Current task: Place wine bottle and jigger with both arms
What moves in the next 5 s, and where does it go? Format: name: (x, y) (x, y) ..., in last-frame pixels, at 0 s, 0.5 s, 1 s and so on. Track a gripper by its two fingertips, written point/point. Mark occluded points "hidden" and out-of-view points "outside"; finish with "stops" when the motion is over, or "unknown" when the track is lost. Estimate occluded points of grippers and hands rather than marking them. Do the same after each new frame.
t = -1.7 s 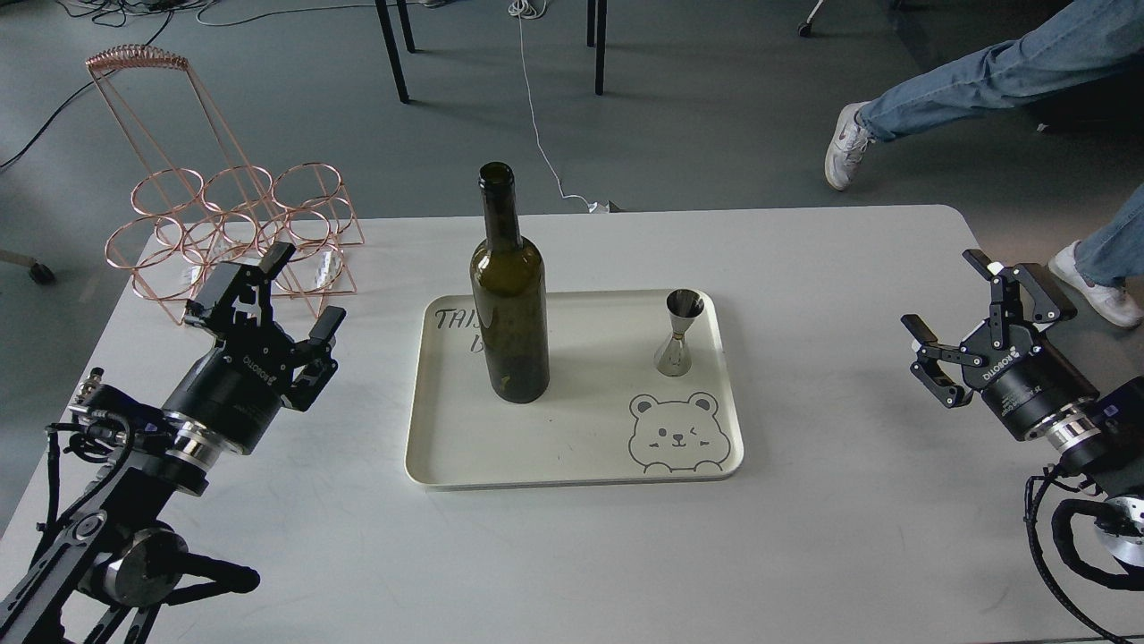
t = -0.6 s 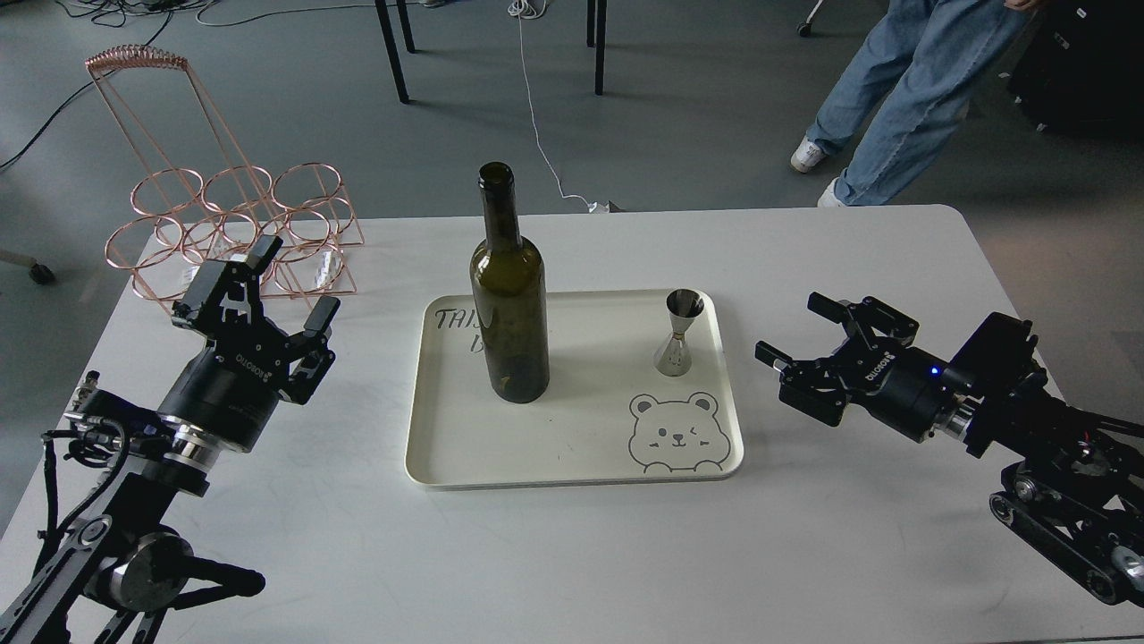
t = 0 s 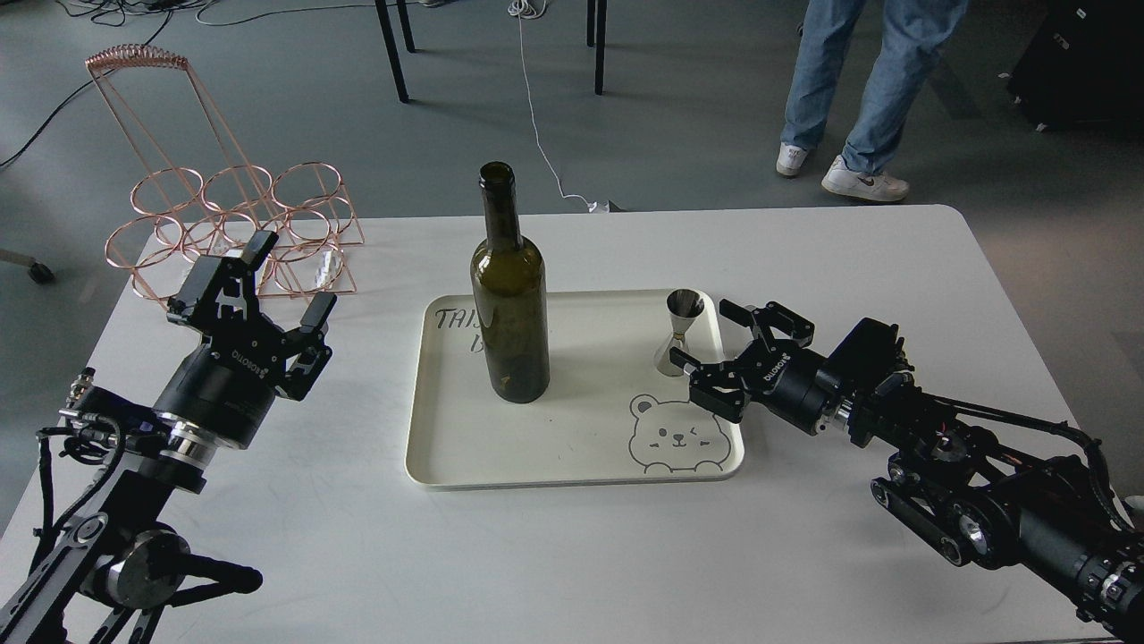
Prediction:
steel jigger: (679, 333) (679, 329) (678, 326) (702, 297) (828, 286) (899, 324) (913, 347) stops
robot's left gripper: (265, 231)/(325, 287) (262, 223)/(323, 280) (254, 219)/(316, 275) (251, 217)/(314, 274) (251, 215)/(315, 271) (251, 213)/(315, 270) (251, 212)/(315, 268) (252, 210)/(316, 267) (165, 142)/(253, 196) (376, 176)/(371, 185) (484, 252)/(434, 202)
robot's right gripper: (671, 353)/(716, 308) (650, 355)/(682, 326) (657, 334)/(667, 325) (672, 301)/(681, 294) (838, 274)/(849, 269) (887, 317)/(901, 312) (886, 341)/(926, 330) (905, 359)/(967, 342) (1067, 305)/(1094, 346) outside/(1129, 207) outside/(1133, 199)

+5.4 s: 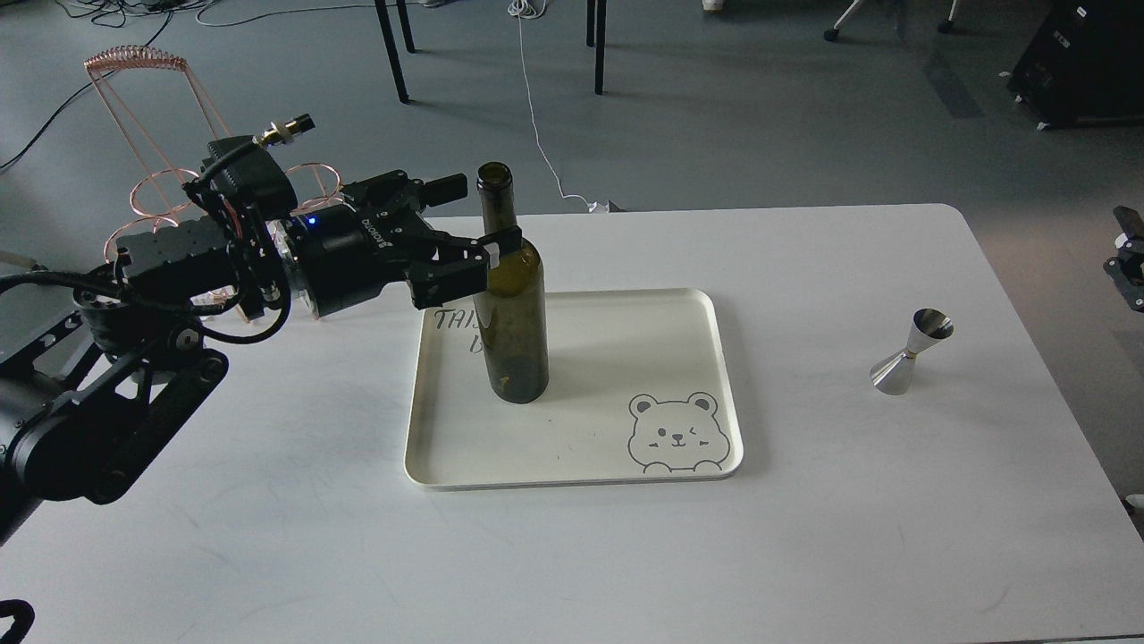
dark green wine bottle: (509, 297) (509, 297) (515, 299) (372, 100) (266, 84) (242, 108) (247, 130) (252, 141) (259, 160) (269, 182) (273, 196)
robot's left gripper: (517, 228)/(467, 183) (543, 217)/(507, 184) (532, 183)/(529, 180) outside outside outside outside outside (231, 1)/outside (244, 43)/(233, 40) (247, 65)/(233, 62)
robot's right gripper: outside/(1134, 198) outside/(1133, 198) outside/(1135, 199) outside/(1138, 200) outside/(1126, 207) outside/(1125, 209) stops

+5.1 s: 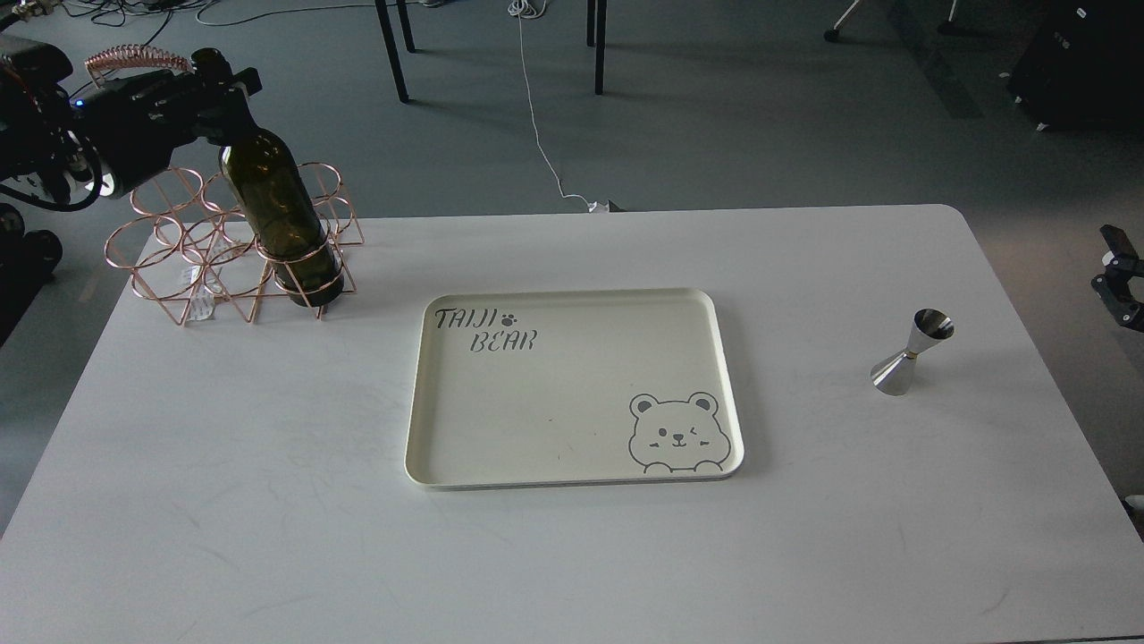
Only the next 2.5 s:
robot's left gripper: (248, 66)/(232, 63) (261, 70)/(222, 62) outside outside outside (326, 87)/(395, 158)
robot's right gripper: outside/(1120, 216) outside/(1119, 218) outside/(1115, 218) outside/(1088, 213) outside/(1045, 107) (1067, 84)/(975, 148)

